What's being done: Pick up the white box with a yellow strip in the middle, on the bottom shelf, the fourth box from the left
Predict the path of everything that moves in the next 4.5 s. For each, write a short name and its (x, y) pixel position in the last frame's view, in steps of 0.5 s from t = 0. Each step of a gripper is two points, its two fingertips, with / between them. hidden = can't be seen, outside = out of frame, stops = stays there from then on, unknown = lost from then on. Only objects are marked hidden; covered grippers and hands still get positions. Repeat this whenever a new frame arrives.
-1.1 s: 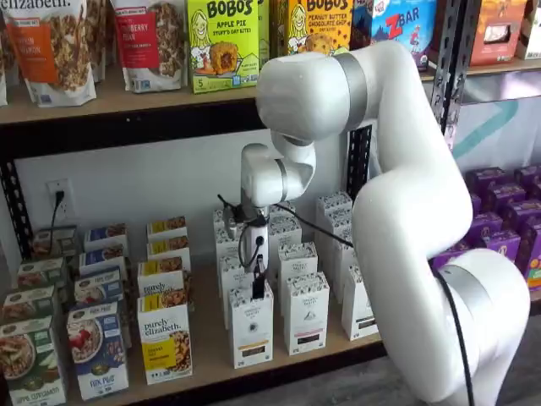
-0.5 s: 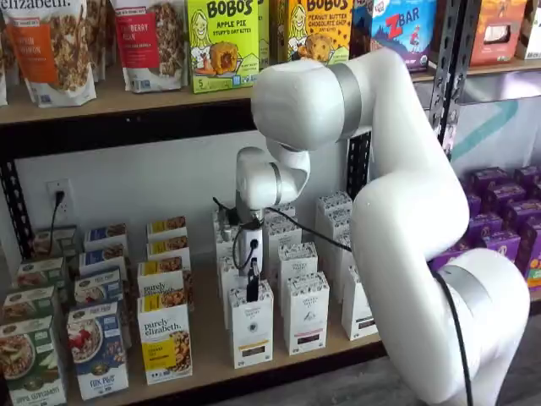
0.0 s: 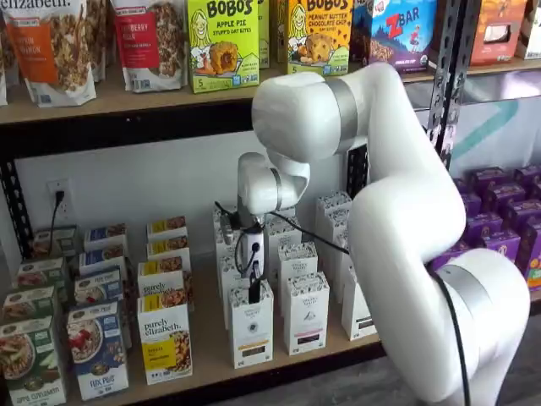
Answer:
white box with yellow strip: (251, 326) (251, 326) (251, 326) (251, 326) (251, 326) (252, 326) (253, 329) (255, 333) (257, 337) (266, 338)
gripper: (254, 298)/(247, 275) (255, 300)/(249, 279) (256, 307)/(249, 286) (253, 313)/(246, 290) (251, 315)/(246, 298) (250, 316)/(246, 302) (251, 314)/(247, 301) (253, 315)/(249, 302) (255, 324)/(251, 310) (264, 326)/(259, 311)

